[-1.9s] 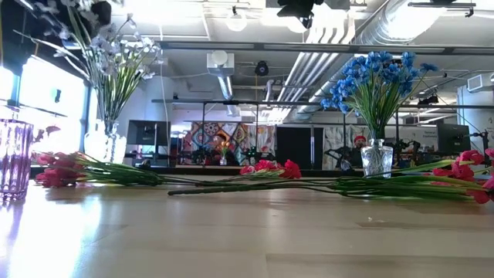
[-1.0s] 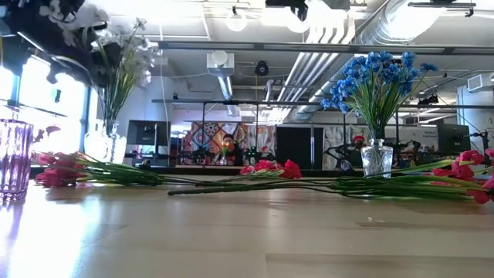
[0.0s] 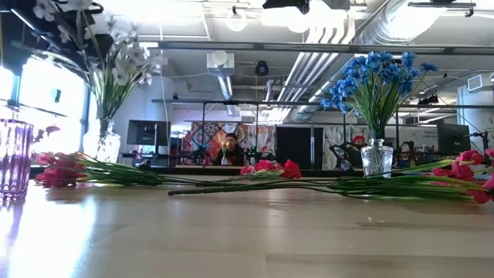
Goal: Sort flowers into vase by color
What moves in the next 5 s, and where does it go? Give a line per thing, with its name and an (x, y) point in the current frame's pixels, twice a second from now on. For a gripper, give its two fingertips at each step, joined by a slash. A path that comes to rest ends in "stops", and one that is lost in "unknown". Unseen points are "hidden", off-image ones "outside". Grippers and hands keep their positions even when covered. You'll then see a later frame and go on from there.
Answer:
red flower bunch: (261, 173) (261, 173) (261, 173) (261, 173) (261, 173) (261, 173) (257, 172) (242, 168) hidden hidden hidden
robot's left gripper: (95, 72)/(110, 72) (90, 42)/(104, 42) outside outside outside outside outside outside outside outside outside
robot's right gripper: outside/(263, 14) (261, 4)/(268, 21) (271, 40)/(280, 55) (244, 80)/(253, 91) (206, 133)/(222, 141) (230, 174)/(246, 178) (240, 187)/(249, 189) (237, 160)/(238, 160) (233, 66)/(233, 66) outside outside

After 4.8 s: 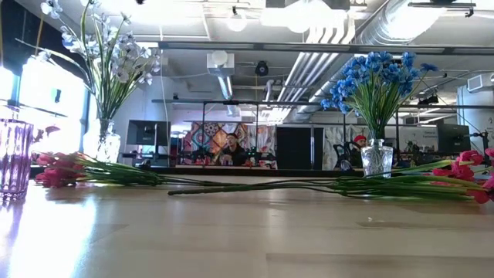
red flower bunch: hidden hidden hidden hidden (149, 15) (68, 28) (28, 46) (48, 48) (65, 48) (55, 49) (45, 50)
robot's right gripper: outside outside outside outside (271, 20)/(278, 27) (270, 10)/(278, 18) (241, 44)/(250, 51) (239, 60)/(248, 67) (231, 101)/(242, 106) (190, 113)/(199, 125) (191, 95)/(200, 110)

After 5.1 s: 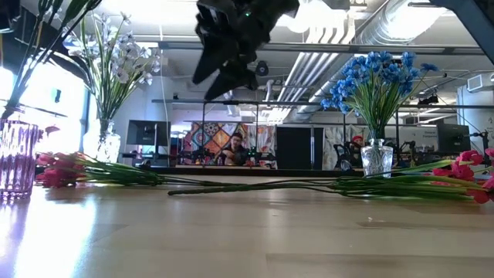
robot's right gripper: (196, 92)/(207, 107) (183, 145)/(192, 153) (161, 188)/(167, 189) (176, 184)/(177, 184) (245, 92)/(245, 92) (266, 5)/(266, 5) outside outside outside outside outside

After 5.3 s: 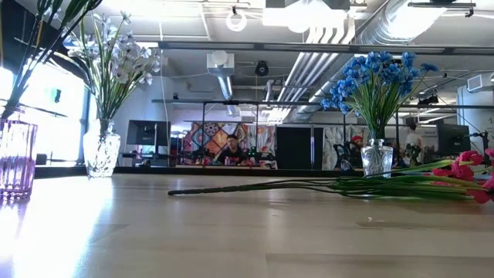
purple ribbed glass vase: (15, 155) (15, 155) (15, 155) (15, 155) (15, 155) (9, 156) (5, 157) (6, 157) (11, 156) stops
red flower bunch: (42, 50) (42, 50) (42, 50) (42, 50) (39, 50) (22, 49) (11, 49) (13, 49) (20, 50) stops
red flower bunch: hidden hidden hidden (131, 17) (73, 28) (27, 32) (16, 32) (13, 33) (11, 37) (13, 39) (14, 40)

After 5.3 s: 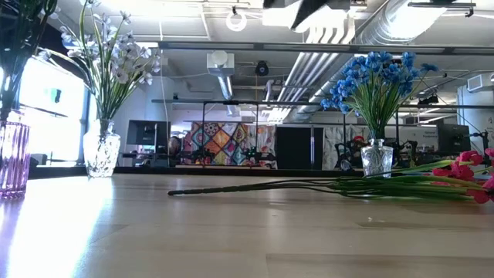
red flower bunch: (15, 40) (15, 42) (15, 42) (15, 42) (17, 44) (23, 51) (29, 60) (29, 67) (12, 71) stops
robot's left gripper: outside outside (46, 2)/outside (43, 38)/outside (52, 32)/outside (60, 52)/outside (26, 47)/outside outside outside outside outside
robot's right gripper: (268, 16)/(291, 35) (303, 60)/(336, 71) (315, 45)/(354, 59) (325, 35)/(374, 45) (328, 27)/(378, 38) (314, 20)/(365, 35) (314, 21)/(365, 35) (334, 70)/(389, 77) (362, 139)/(371, 132) (353, 195)/(352, 185) (358, 187)/(358, 187)

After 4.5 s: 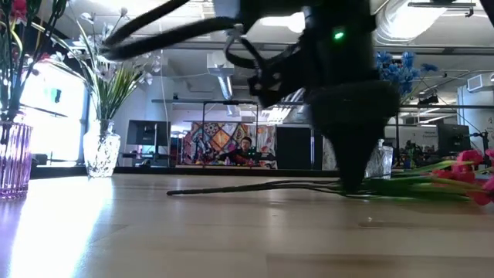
red flower bunch: (370, 185) (372, 185) (374, 185) (374, 185) (374, 185) (374, 185) (374, 185) (335, 182) (286, 179) (247, 176) (248, 176)
robot's left gripper: outside outside outside outside outside outside (87, 20)/outside (88, 15)/outside (92, 17)/outside (89, 18)/outside (85, 18)/outside
robot's right gripper: (353, 195)/(352, 185) (358, 187)/(358, 187) (314, 79)/(314, 79) (356, 55)/(356, 55) (382, 56)/(382, 56) (390, 100)/(445, 92) (304, 176)/(375, 167) (290, 207)/(352, 198) (227, 153)/(266, 155) (230, 165)/(263, 171) (231, 185)/(258, 193)

